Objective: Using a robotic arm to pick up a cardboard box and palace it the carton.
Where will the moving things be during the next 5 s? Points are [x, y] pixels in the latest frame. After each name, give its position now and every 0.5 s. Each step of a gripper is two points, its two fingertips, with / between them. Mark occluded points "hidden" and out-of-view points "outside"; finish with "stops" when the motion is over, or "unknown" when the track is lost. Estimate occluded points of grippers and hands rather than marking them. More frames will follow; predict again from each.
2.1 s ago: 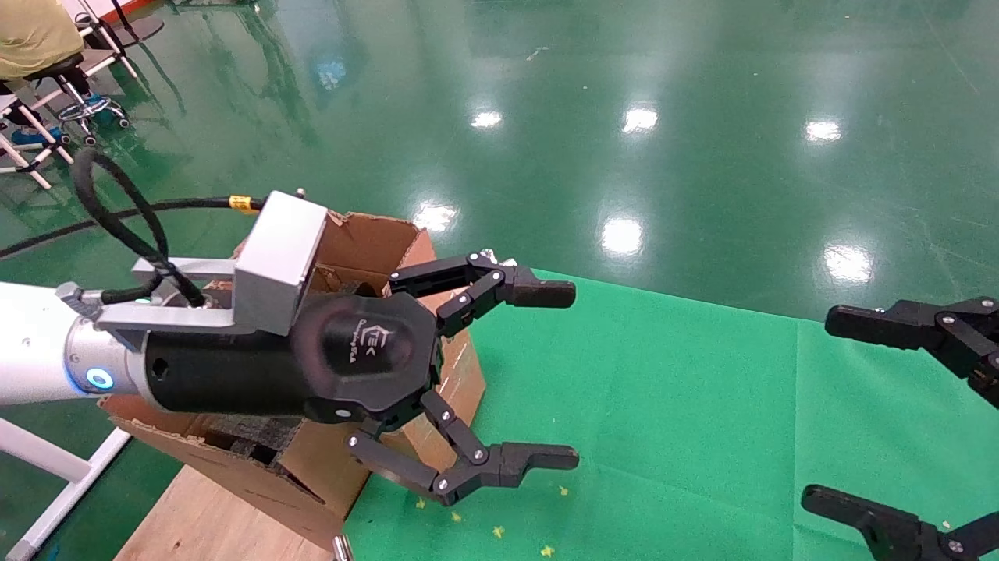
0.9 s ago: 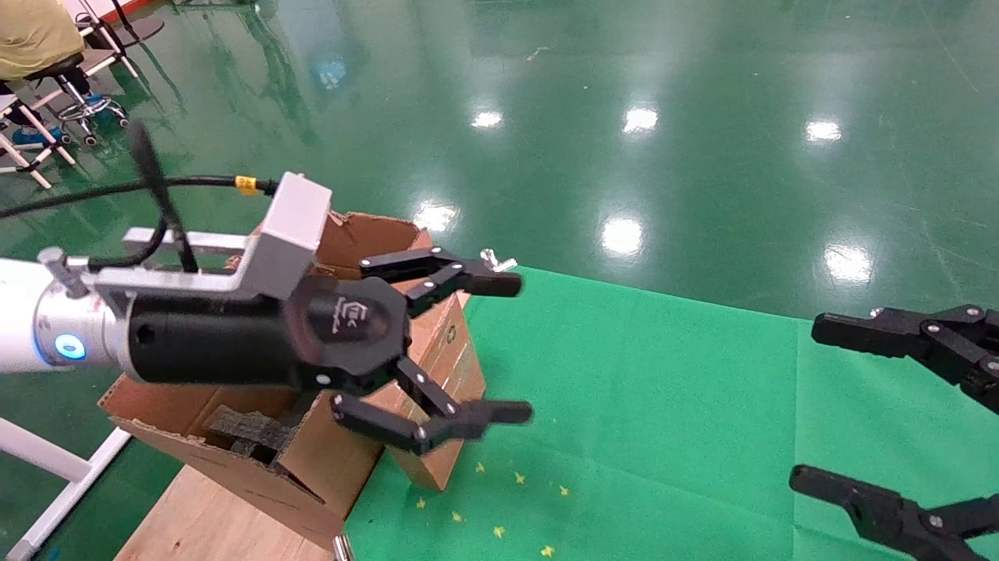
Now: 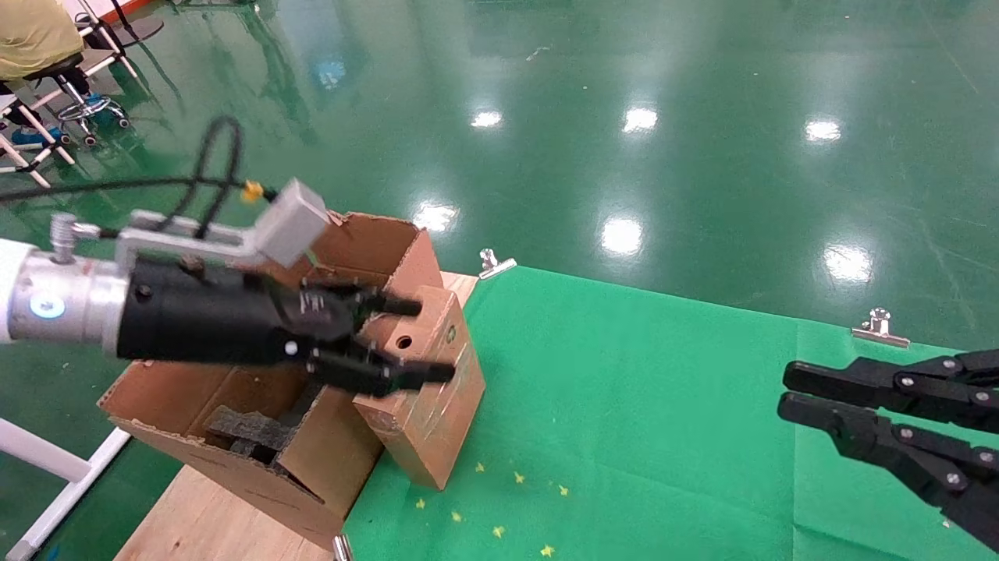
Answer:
small taped cardboard box: [420, 385] [420, 385] [420, 385] [420, 385] [420, 385] [440, 332] [430, 270] [279, 226] [221, 239] [224, 289] [229, 327]
robot's left gripper: [443, 371]/[422, 314] [429, 363]/[399, 318] [432, 371]/[398, 332] [438, 379]/[404, 341] [437, 376]/[409, 345] [441, 360]/[427, 343] [420, 181]/[411, 171] [254, 136]/[244, 128] [209, 223]/[199, 217] [214, 267]/[205, 262] [218, 301]/[210, 298]
robot's right gripper: [933, 460]/[937, 422] [932, 445]/[933, 436] [932, 445]/[933, 436] [933, 463]/[938, 420] [949, 506]/[959, 392] [975, 544]/[985, 376] [984, 554]/[993, 372] stops

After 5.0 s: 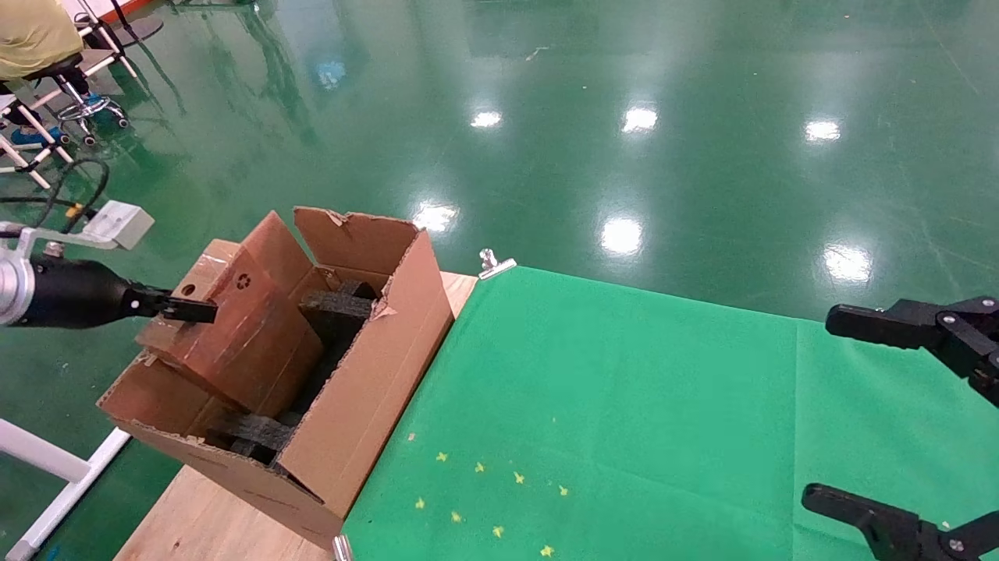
small taped cardboard box: [229, 327] [239, 346] [253, 357] [256, 362] [267, 371] [292, 388] [301, 394] stops
robot's left gripper: [218, 301]/[210, 298] [232, 329]/[224, 325] [246, 347]/[239, 344] [251, 356]/[244, 353] [251, 357]/[243, 354] [256, 348]/[237, 341] [276, 295]/[242, 280] [353, 212]/[319, 196] [403, 190]/[377, 176] [428, 204]/[403, 177] [470, 234]/[449, 187]

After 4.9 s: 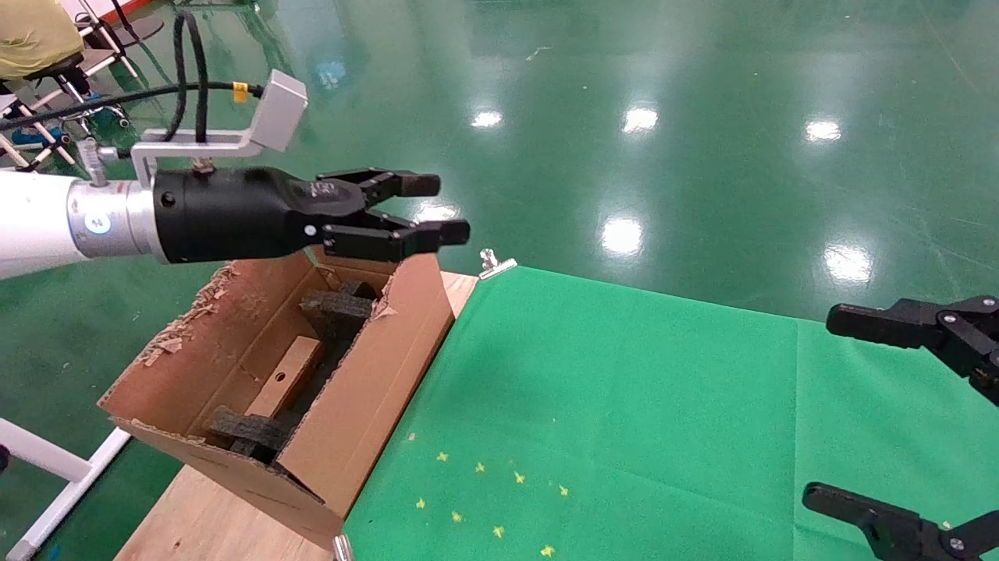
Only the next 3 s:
robot's left gripper: [461, 226]/[439, 183] [505, 278]/[489, 210] [549, 376]/[543, 267] [573, 465]/[575, 319] [570, 451]/[571, 311] stops

